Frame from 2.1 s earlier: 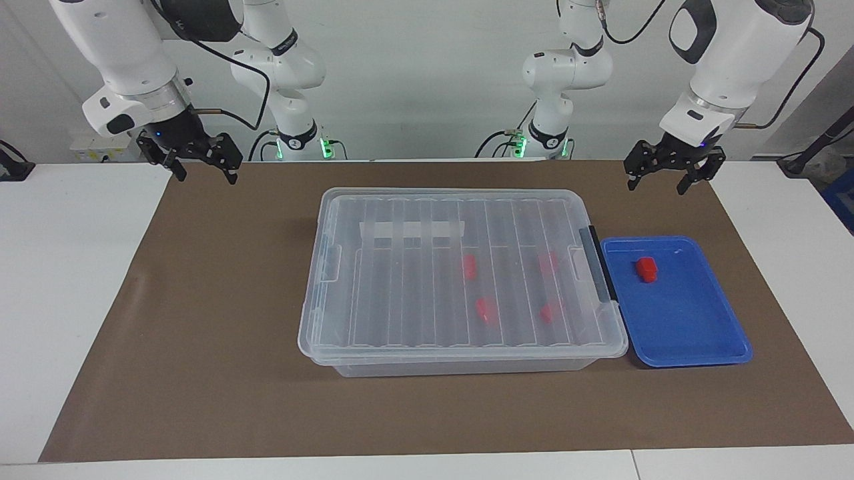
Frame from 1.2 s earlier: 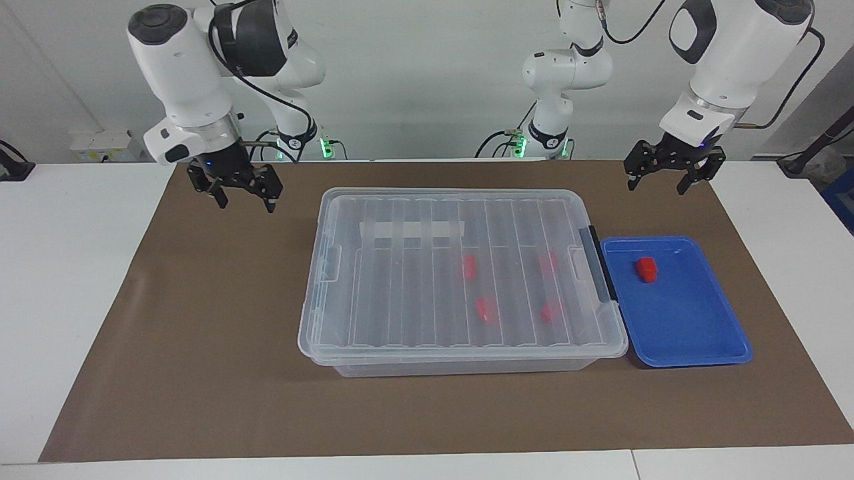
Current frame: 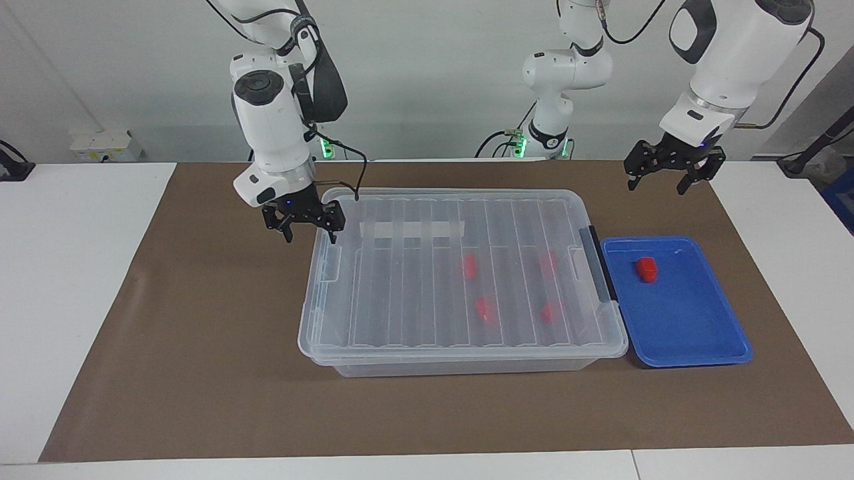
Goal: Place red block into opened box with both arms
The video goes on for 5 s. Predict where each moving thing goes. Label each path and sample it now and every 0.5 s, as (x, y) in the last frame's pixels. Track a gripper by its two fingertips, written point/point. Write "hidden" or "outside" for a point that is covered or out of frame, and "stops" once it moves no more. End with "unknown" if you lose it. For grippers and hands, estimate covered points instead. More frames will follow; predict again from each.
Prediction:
clear plastic box lid: (459, 273) (455, 273) (415, 273) (385, 273) (360, 273) (343, 273) stops
robot's left gripper: (634, 186)/(680, 190) (634, 186)/(680, 190) (634, 186)/(680, 190) (634, 186)/(680, 190) (634, 186)/(680, 190) (634, 186)/(680, 190) (635, 187)/(681, 189) (669, 208)/(712, 206) (657, 253)/(694, 251) (639, 268)/(673, 264) (636, 269)/(665, 266)
robot's right gripper: (290, 240)/(330, 242) (273, 244)/(311, 247) (245, 247)/(284, 250) (209, 250)/(249, 250) (184, 249)/(226, 249) (167, 248)/(210, 247) (157, 238)/(202, 239) (184, 214)/(230, 219) (157, 197)/(206, 206) (154, 202)/(203, 211) (154, 203)/(202, 211)

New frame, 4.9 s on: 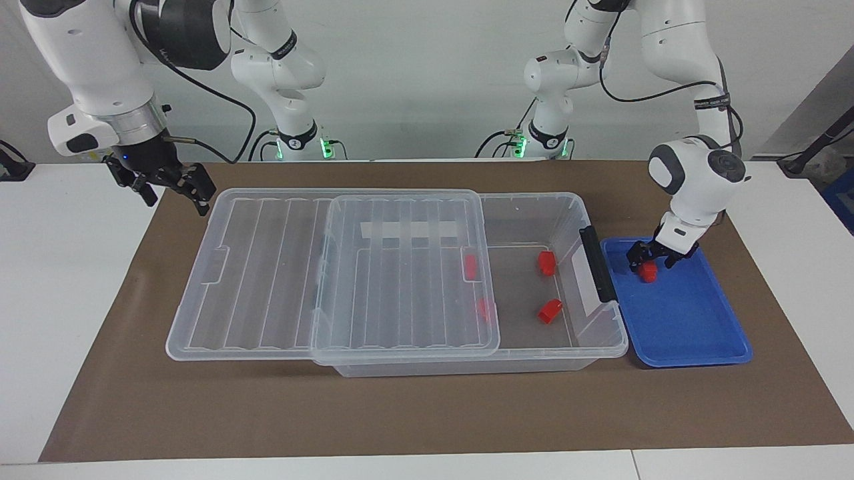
red block: (647, 269) (650, 272) (665, 259) (645, 237) (547, 262) (514, 283) stops
robot's left gripper: (636, 268)/(668, 265) (643, 270)/(655, 268) (663, 251)/(675, 248) (638, 230)/(648, 224) (536, 264)/(548, 258) (504, 285)/(515, 279) (507, 288)/(518, 283) (501, 290)/(531, 276) (527, 281)/(559, 264) (616, 225)/(658, 216) (676, 182)/(721, 180)
robot's right gripper: (154, 203)/(203, 211) (156, 203)/(204, 211) (155, 200)/(203, 209) (154, 198)/(202, 207) (156, 198)/(203, 207) (180, 192)/(226, 198) (198, 191)/(244, 197) (194, 194)/(240, 199) (193, 220)/(206, 222) (166, 250)/(166, 250) (172, 262)/(172, 262)

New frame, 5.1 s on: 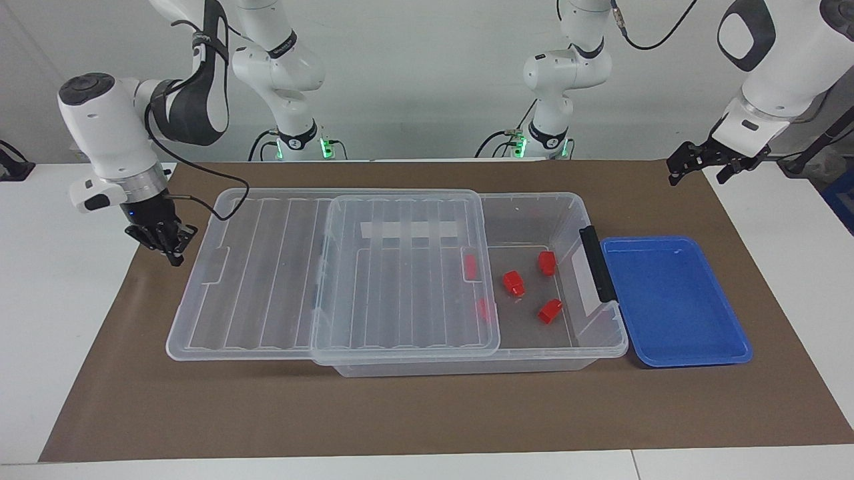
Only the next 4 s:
clear plastic box lid: (338, 273) (345, 273) (385, 273) (427, 273) (454, 273) stops
robot's left gripper: (676, 180)/(720, 178) (667, 175)/(711, 173) (665, 175)/(709, 173) (652, 175)/(697, 175) (658, 174)/(703, 174) stops
robot's right gripper: (177, 262)/(177, 262) (201, 263)/(202, 263) (249, 262)/(250, 262) (284, 258)/(284, 258) (312, 252)/(312, 252) (300, 250)/(301, 250) (238, 238)/(251, 239) (173, 216)/(214, 222) (166, 193)/(213, 200)

